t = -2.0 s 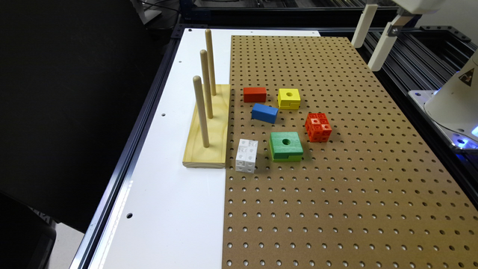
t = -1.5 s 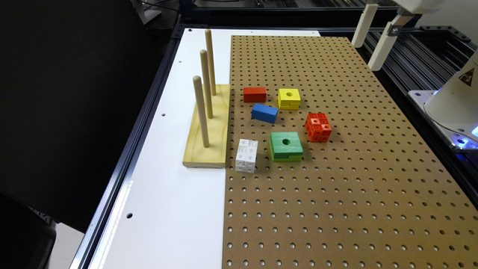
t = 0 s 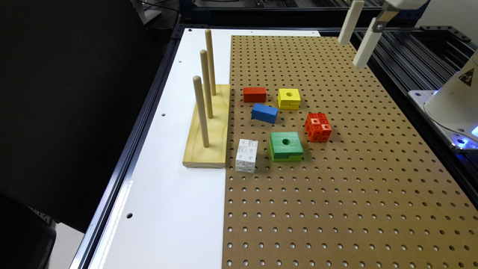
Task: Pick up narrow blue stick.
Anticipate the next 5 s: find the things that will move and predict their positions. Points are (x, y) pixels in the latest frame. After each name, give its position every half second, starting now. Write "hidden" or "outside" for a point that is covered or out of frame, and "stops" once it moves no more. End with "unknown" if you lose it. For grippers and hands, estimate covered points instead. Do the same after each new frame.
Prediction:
gripper: (349, 49) (338, 50) (328, 49) (318, 50) (305, 50) (303, 49) (294, 49) (288, 52) (280, 71) (276, 85) (275, 94)

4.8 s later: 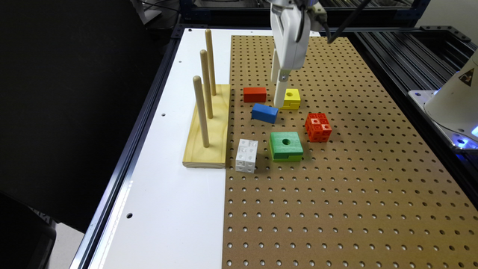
blue rectangular block: (264, 114) (264, 114) (264, 114) (264, 114) (264, 114) (264, 114) (264, 114) (265, 116) (265, 115) (265, 112) (267, 103)
gripper: (276, 88) (275, 95) (273, 105) (273, 106) (270, 111) (269, 110) (262, 116) (260, 116) (260, 116) (260, 111) (261, 105)

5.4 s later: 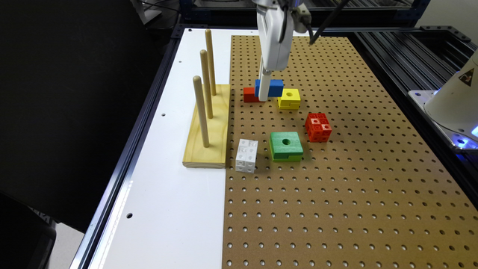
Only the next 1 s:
blue rectangular block: (269, 88) (273, 75) (273, 67)
gripper: (263, 88) (266, 76) (267, 67)

